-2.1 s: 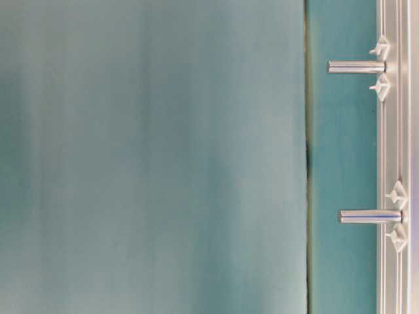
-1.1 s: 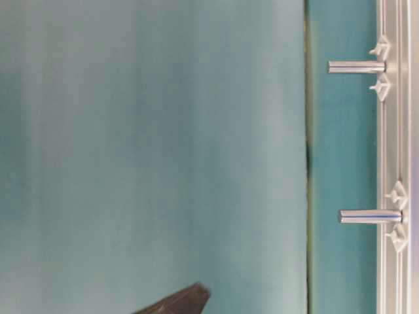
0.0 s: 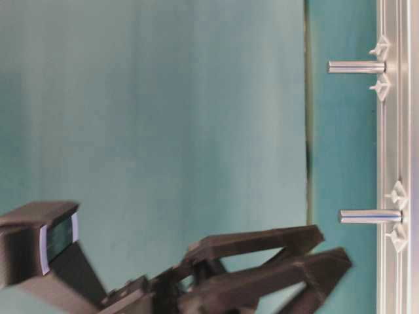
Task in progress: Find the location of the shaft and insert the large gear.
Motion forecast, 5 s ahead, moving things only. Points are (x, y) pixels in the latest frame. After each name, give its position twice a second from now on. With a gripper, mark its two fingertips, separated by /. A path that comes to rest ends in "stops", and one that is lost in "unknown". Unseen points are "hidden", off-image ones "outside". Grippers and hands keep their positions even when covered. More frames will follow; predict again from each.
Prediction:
large blue gear: hidden hidden hidden hidden hidden hidden hidden (414, 204) (325, 160) (264, 94) (278, 74)
robot's left gripper: (318, 232)/(357, 271) outside outside outside outside outside outside (402, 192)/outside (231, 131)/(247, 141) (208, 81)/(226, 84) (271, 58)/(298, 57)

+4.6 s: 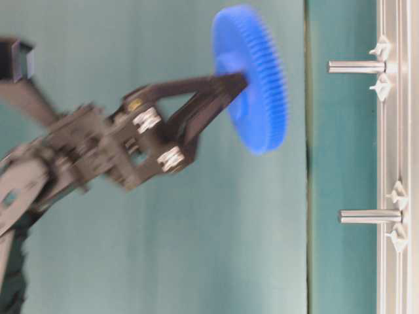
large blue gear: (250, 79) (286, 73) (322, 66) (329, 64) (328, 64) (328, 65) (327, 65) (327, 65) (327, 66) (333, 66) (356, 66)
robot's left gripper: (219, 69)/(239, 70) (286, 58)/(316, 57) (286, 58)/(315, 54) (290, 54)/(319, 49) (291, 55)/(319, 49) (288, 67)/(314, 62) (288, 68)/(314, 62) (287, 66)/(312, 60) (286, 65)/(311, 59) (280, 67)/(312, 58) (306, 71)/(341, 63)

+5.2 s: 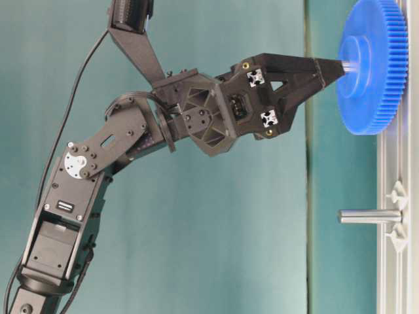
robot's left gripper: (303, 70)/(337, 61) (302, 70)/(336, 60) (302, 71)/(336, 60) (302, 71)/(335, 61) (302, 71)/(335, 61) (250, 72)/(273, 60) (242, 105)/(260, 93) (227, 122)/(240, 110) (218, 144)/(227, 135) (215, 164)/(221, 158) (208, 181)/(211, 179)

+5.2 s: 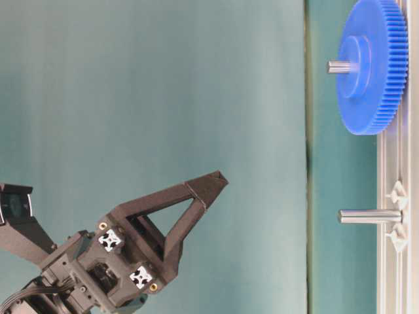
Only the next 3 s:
robot's left gripper: (206, 180)/(209, 177) (204, 176)/(206, 173) (206, 178)/(208, 174) (212, 181)/(214, 176) (206, 182)/(207, 178) (199, 194)/(198, 192) (198, 201)/(197, 201)

